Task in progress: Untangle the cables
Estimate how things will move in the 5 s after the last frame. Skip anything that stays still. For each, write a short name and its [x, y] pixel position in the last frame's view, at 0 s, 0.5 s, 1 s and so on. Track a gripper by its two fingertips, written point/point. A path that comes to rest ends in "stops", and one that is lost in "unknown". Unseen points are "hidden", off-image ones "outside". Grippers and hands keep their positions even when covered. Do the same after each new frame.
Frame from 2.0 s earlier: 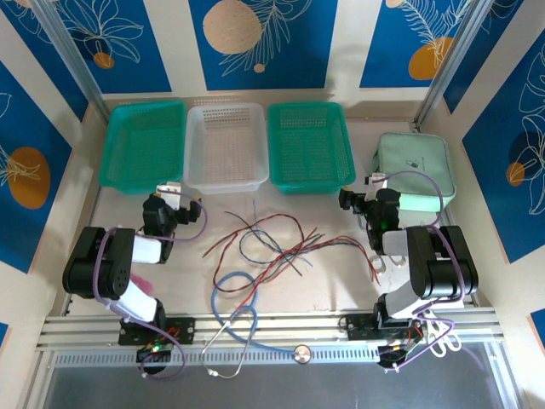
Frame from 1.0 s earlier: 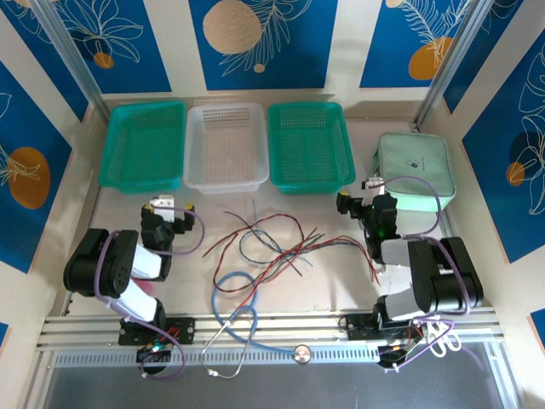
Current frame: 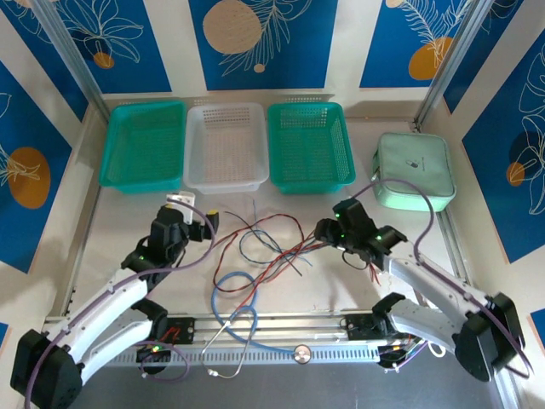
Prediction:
red wire: [266, 236] [266, 236] [266, 236] [266, 236] [266, 236] [267, 231] [270, 222] [272, 213] stops
black wire: [267, 236] [267, 236] [267, 236] [267, 236] [267, 236] [269, 231] [271, 222] [273, 213] stops
robot's left gripper: [180, 206]/[211, 211] [210, 224]/[235, 233] [218, 224]/[241, 232] [219, 225]/[242, 233] [219, 226]/[242, 234] [221, 223]/[244, 230] [234, 218]/[253, 226] [256, 231]/[268, 238] [273, 242]/[278, 246] [276, 244]/[276, 245] [279, 239]/[279, 239]
robot's right gripper: [322, 230]/[340, 235] [301, 234]/[308, 235] [299, 238]/[305, 240] [298, 238]/[307, 240] [300, 239]/[304, 240] [302, 228]/[302, 228] [308, 214]/[308, 214] [313, 201]/[313, 201] [312, 198]/[312, 198] [308, 194]/[314, 197] [302, 199]/[316, 206]

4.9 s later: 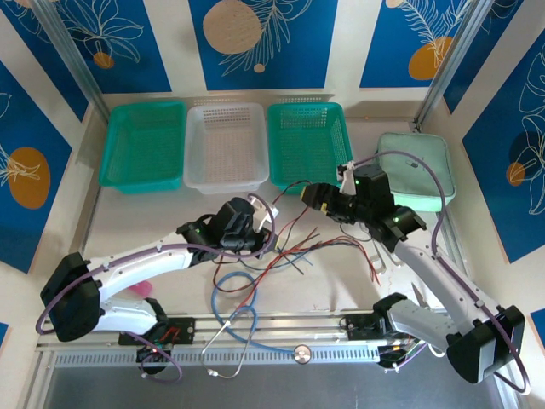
red wire: [273, 211] [279, 209] [281, 209] [279, 207] [290, 184] [271, 163] [248, 142] [202, 130] [127, 161] [97, 169] [96, 165]
black wire: [276, 212] [283, 211] [286, 210] [286, 209] [302, 190] [317, 167] [331, 145] [340, 131] [399, 151] [415, 165] [384, 99]
robot's left gripper: [278, 240]/[278, 240] [286, 239]/[286, 239] [289, 235]/[289, 235] [288, 234]/[288, 234] [282, 182]/[282, 182] [246, 148]/[246, 148] [191, 135]/[191, 135] [132, 130]/[132, 130] [84, 135]/[84, 135] [90, 134]/[90, 134] [94, 134]/[94, 134]
robot's right gripper: [303, 195]/[317, 203] [303, 221]/[311, 225] [301, 227]/[307, 230] [303, 228]/[303, 228] [312, 183]/[312, 183] [347, 142]/[347, 142] [382, 132]/[382, 132] [418, 131]/[418, 131] [444, 141]/[444, 141] [441, 136]/[441, 137] [415, 51]/[415, 51]

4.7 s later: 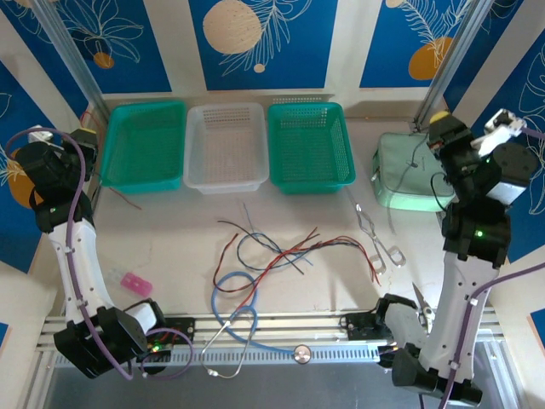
red wire: [95, 165] [96, 164] [96, 166] [98, 169] [101, 174] [102, 177] [119, 136] [126, 89] [94, 46] [135, 108] [151, 140]
black wire: [409, 167] [371, 65] [356, 63] [336, 82] [312, 129] [302, 151] stops
robot's left gripper: [90, 133]/[90, 132] [97, 136]/[97, 135] [101, 139]/[101, 139] [104, 143]/[104, 143] [106, 147]/[106, 146] [112, 152]/[112, 152] [105, 121]/[105, 120] [81, 50]/[81, 50] [68, 17]/[68, 17] [135, 121]/[135, 121] [159, 151]/[160, 151]
robot's right gripper: [440, 115]/[440, 115] [402, 23]/[402, 23] [359, 41]/[359, 41] [366, 6]/[366, 6] [319, 105]/[319, 105] [303, 149]/[307, 152] [311, 126]/[332, 143] [319, 130]/[340, 147] [330, 131]/[352, 149] [335, 140]/[357, 157] [338, 143]/[360, 160]

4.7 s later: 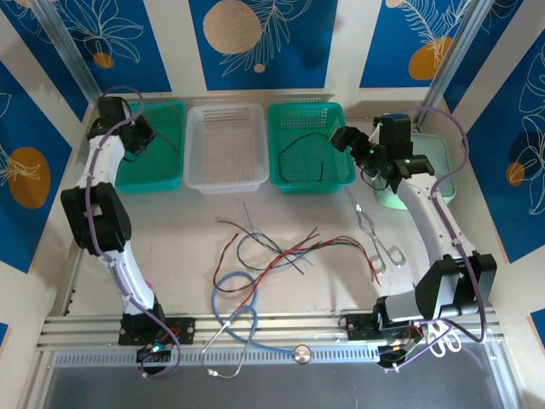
red wire: [152, 133] [151, 144] [151, 151] stops
robot's left gripper: [153, 137]/[153, 136] [163, 169]/[163, 169] [149, 164]/[162, 152] [153, 142]/[175, 137] [225, 222]/[244, 224] [239, 230]/[258, 232] stops
robot's right gripper: [337, 140]/[358, 157] [342, 145]/[364, 162] [345, 155]/[367, 172] [336, 203]/[361, 220] [323, 231]/[336, 237] [343, 232]/[350, 237] stops

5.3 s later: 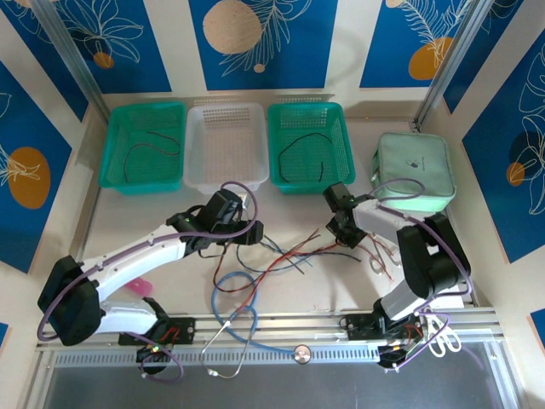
red wire: [313, 258] [315, 247] [316, 229] [289, 212] [272, 209] [262, 214] [260, 210] [259, 212] [254, 210] [249, 196] [244, 182]
red wire: [313, 255] [315, 245] [316, 228] [290, 212] [276, 212] [270, 218] [268, 214] [267, 217] [268, 217] [304, 211] [339, 206]
robot's left gripper: [240, 229]/[259, 231] [239, 226]/[258, 229] [254, 208]/[270, 205] [257, 181]/[269, 177] [255, 168]/[267, 166] [261, 163]/[261, 163] [253, 162]/[253, 162] [254, 164]/[254, 164] [253, 164]/[253, 164] [248, 162]/[248, 162] [209, 153]/[209, 153]
robot's right gripper: [346, 237]/[346, 237] [346, 224]/[346, 224] [344, 194]/[344, 194] [311, 155]/[311, 155] [270, 176]/[270, 176] [263, 183]/[264, 183] [280, 174]/[295, 168] [274, 176]/[286, 183] [264, 177]/[264, 178] [339, 170]/[339, 170] [401, 198]/[401, 198]

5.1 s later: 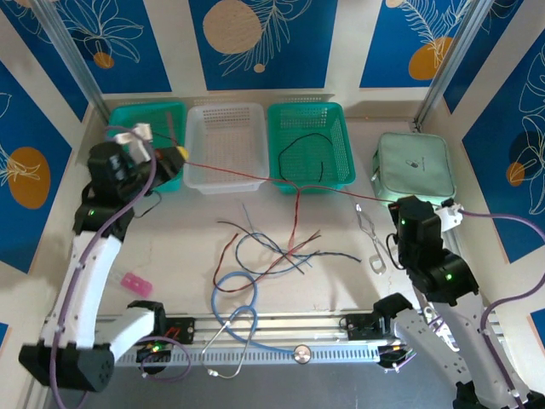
red wire: [244, 179] [179, 179] [114, 179] [101, 108] [98, 74] [108, 103] [129, 125] [151, 146] [159, 155] stops
red wire: [346, 204] [376, 210] [407, 215] [404, 217] [404, 219] [403, 218] [402, 215] [401, 212] [384, 193] [357, 165] [330, 136]
robot's left gripper: [185, 151]/[185, 151] [113, 178]/[113, 178] [104, 166]/[105, 166] [84, 83]/[84, 82] [55, 22]/[55, 22] [99, 84]/[100, 84] [129, 121]/[129, 121] [154, 145]/[154, 145] [153, 156]/[165, 148] [132, 139]/[152, 126] [190, 134]/[212, 136]
robot's right gripper: [410, 199]/[410, 199] [437, 210]/[437, 210] [436, 209]/[436, 209] [433, 207]/[433, 207] [431, 207]/[431, 207] [430, 205]/[430, 205] [428, 202]/[428, 202] [425, 200]/[425, 200] [425, 188]/[425, 188] [414, 156]/[414, 156] [346, 112]/[346, 112]

